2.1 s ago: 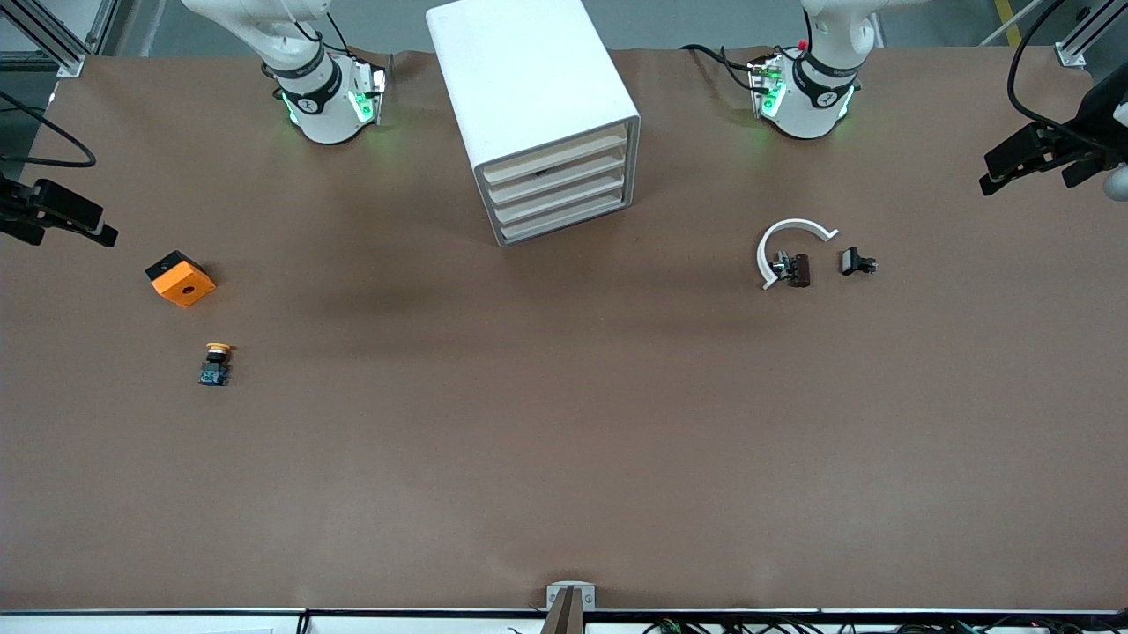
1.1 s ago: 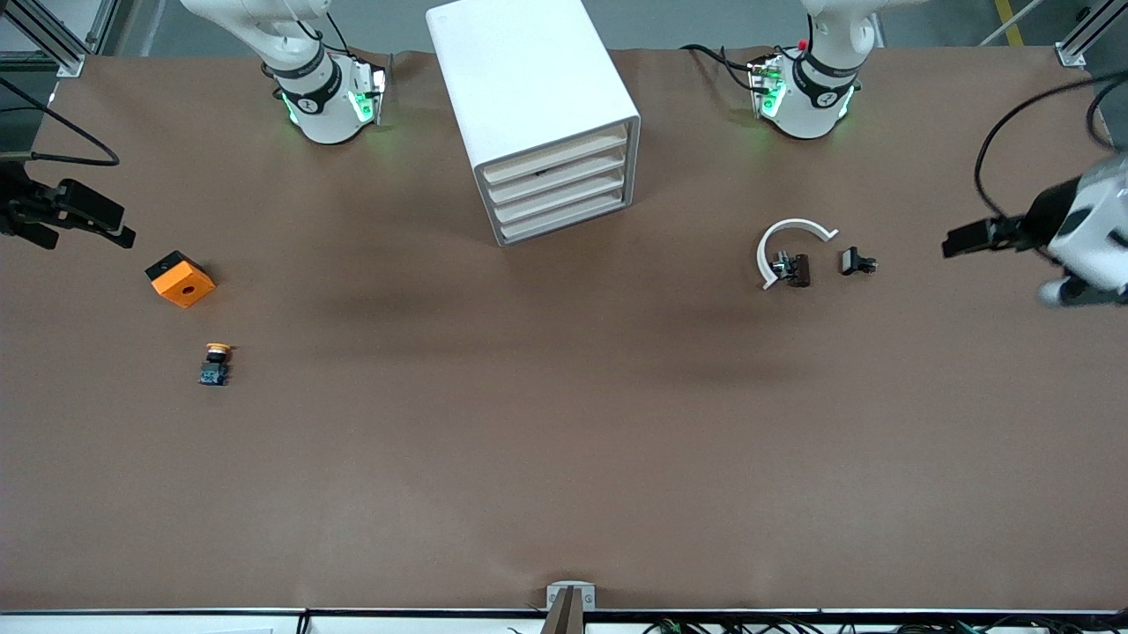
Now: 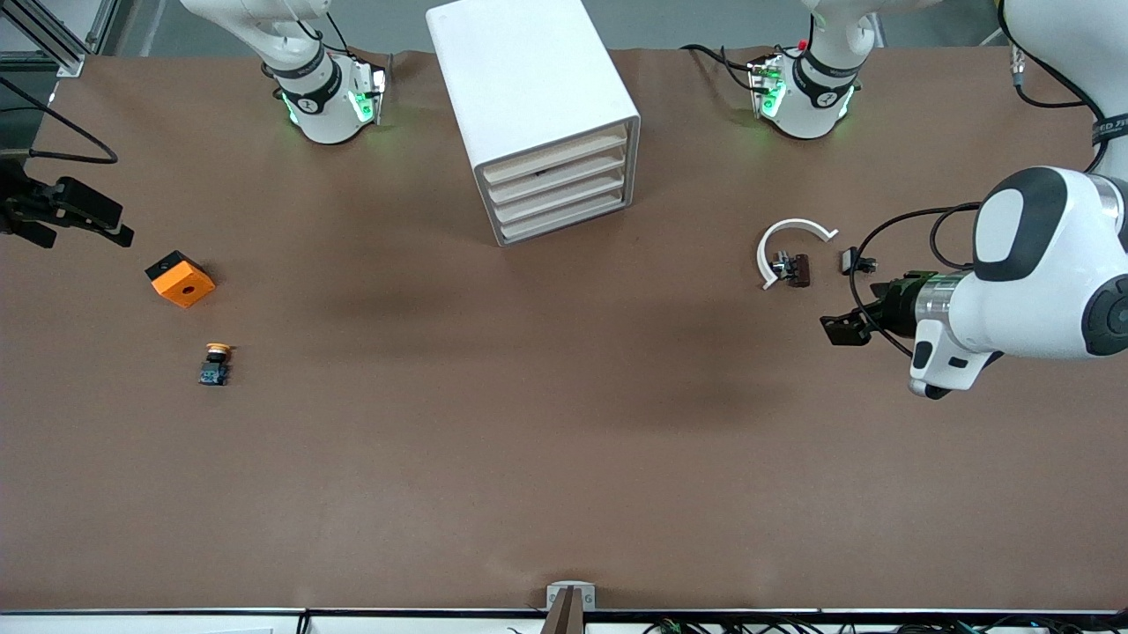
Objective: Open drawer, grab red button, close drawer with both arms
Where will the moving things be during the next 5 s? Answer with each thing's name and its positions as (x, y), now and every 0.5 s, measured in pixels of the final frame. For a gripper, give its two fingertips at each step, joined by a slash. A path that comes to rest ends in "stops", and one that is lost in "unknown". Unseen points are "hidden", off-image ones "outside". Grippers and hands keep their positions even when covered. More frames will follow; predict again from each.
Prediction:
white drawer: (539, 120) (539, 120) (539, 120) (539, 120) (539, 120) (539, 120) (539, 120) (539, 120) (539, 120) (558, 167) (575, 209)
robot's left gripper: (825, 323)/(871, 292) (789, 340)/(828, 301) (713, 332)/(738, 284) (663, 304)/(672, 254) (619, 261)/(623, 218) (607, 222)/(608, 191) (587, 197)/(585, 178) (576, 183)/(575, 165) (574, 176)/(573, 171) (595, 222)/(595, 218) (612, 264)/(611, 254)
robot's right gripper: (57, 241)/(129, 240) (68, 242)/(140, 239) (74, 240)/(146, 236) (82, 240)/(154, 236) (90, 243)/(161, 239) (93, 243)/(164, 238) (98, 243)/(169, 238) (104, 244)/(174, 239) (115, 242)/(185, 239) (171, 224)/(237, 234) (307, 189)/(366, 215)

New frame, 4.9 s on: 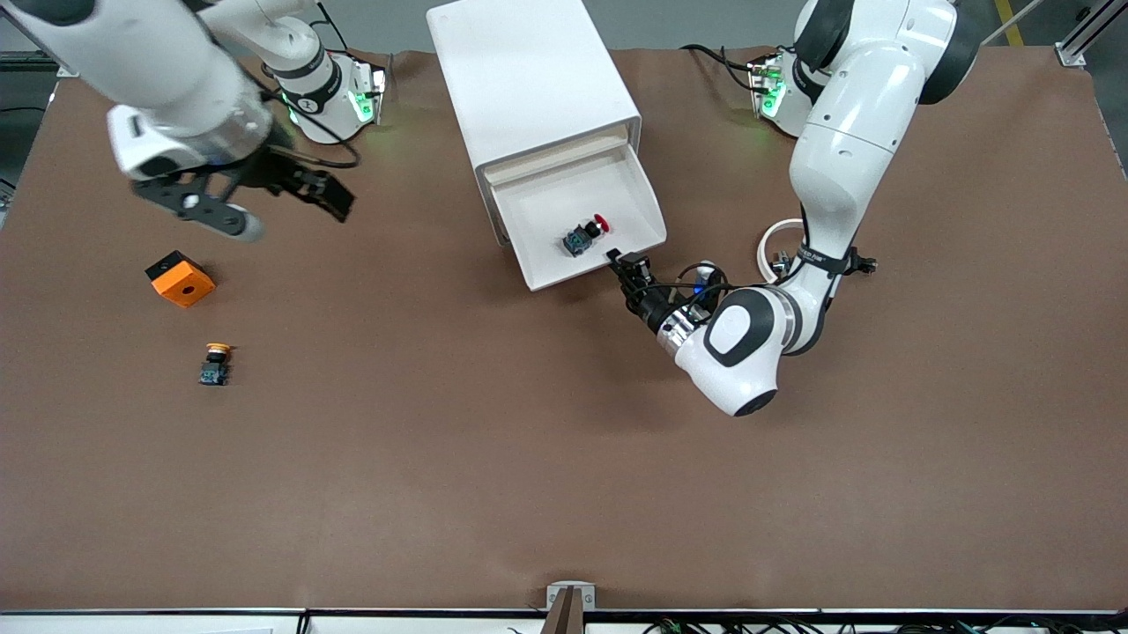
red push button: (585, 234) (585, 239) (585, 240) (585, 240) (585, 240) (585, 240) (586, 239) (566, 235) (426, 232) (292, 263) (228, 312)
robot's left gripper: (610, 258)/(610, 252) (633, 310)/(632, 275) (689, 359)/(693, 309) (739, 389)/(749, 332) (757, 392)/(776, 338) (737, 386)/(769, 341) (718, 377)/(754, 334) (696, 366)/(739, 333) (666, 335)/(709, 310) (628, 295)/(672, 276) (594, 271)/(639, 257)
robot's right gripper: (283, 190)/(343, 215) (410, 204)/(459, 238) (497, 219)/(537, 256) (527, 245)/(563, 280) (550, 232)/(584, 267) (558, 235)/(586, 262) (565, 242)/(580, 257) (550, 236)/(566, 252) (412, 241)/(436, 253) (240, 294)/(269, 297) (208, 340)/(236, 339)

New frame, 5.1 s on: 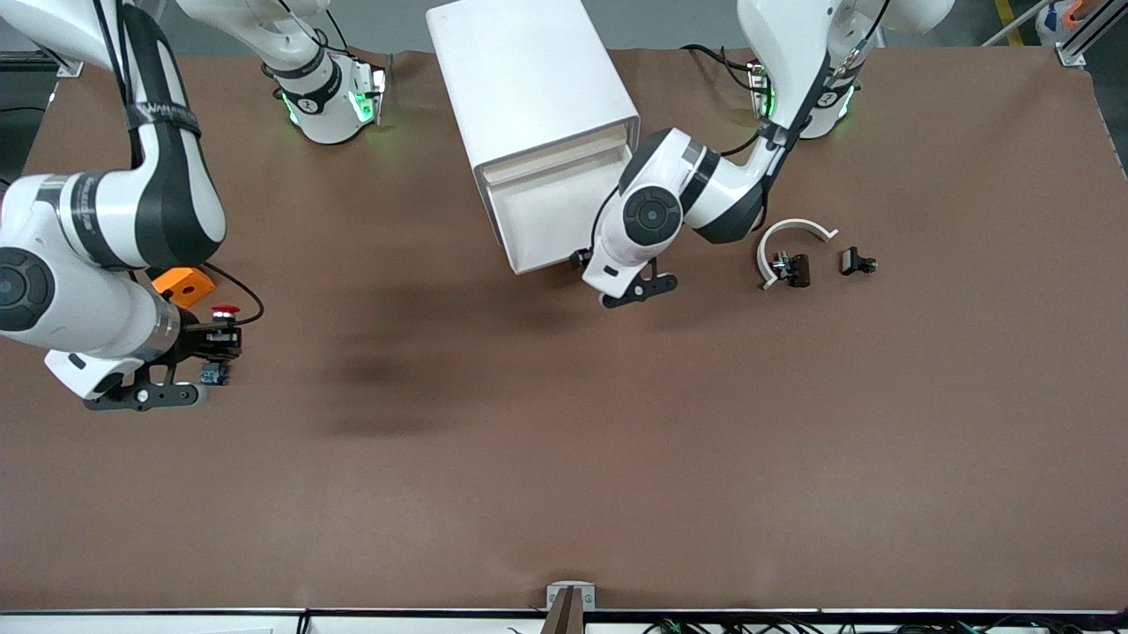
white drawer: (564, 192) (547, 145) (539, 120) stops
red push button: (222, 326) (232, 356) (248, 363) (261, 364) stops
robot's left gripper: (584, 260)/(629, 247) (556, 215)/(600, 203) (551, 196)/(594, 184) (578, 259)/(622, 242) (760, 379)/(804, 346) (883, 372)/(927, 332) (964, 312)/(1020, 282) (1031, 241)/(1105, 227) (1032, 200)/(1111, 194) (1024, 189)/(1105, 186) (1012, 187)/(1093, 185)
robot's right gripper: (206, 353)/(233, 352) (213, 381)/(237, 379) (233, 384)/(254, 382) (248, 379)/(269, 378) (244, 379)/(264, 378) (244, 379)/(268, 378) (212, 370)/(262, 368) (170, 335)/(226, 333) (103, 275)/(170, 274) (49, 251)/(124, 251) (45, 251)/(121, 251)

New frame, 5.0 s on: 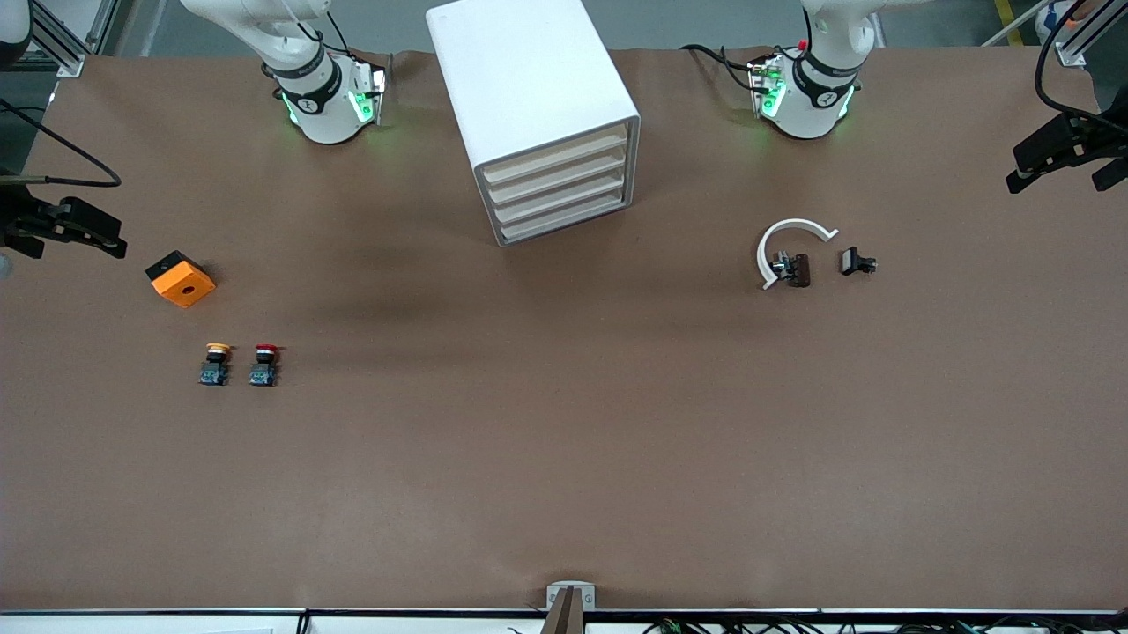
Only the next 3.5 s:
robot's left gripper: (1012, 187)/(1093, 185) (1016, 187)/(1096, 184) (1011, 185)/(1091, 183) (987, 182)/(1067, 184) (971, 181)/(1050, 186) (970, 170)/(1049, 175) (975, 186)/(1054, 191) (974, 196)/(1052, 202)
robot's right gripper: (45, 251)/(121, 251) (52, 253)/(129, 252) (54, 253)/(131, 252) (56, 254)/(132, 252) (62, 255)/(137, 252) (69, 255)/(144, 252) stops

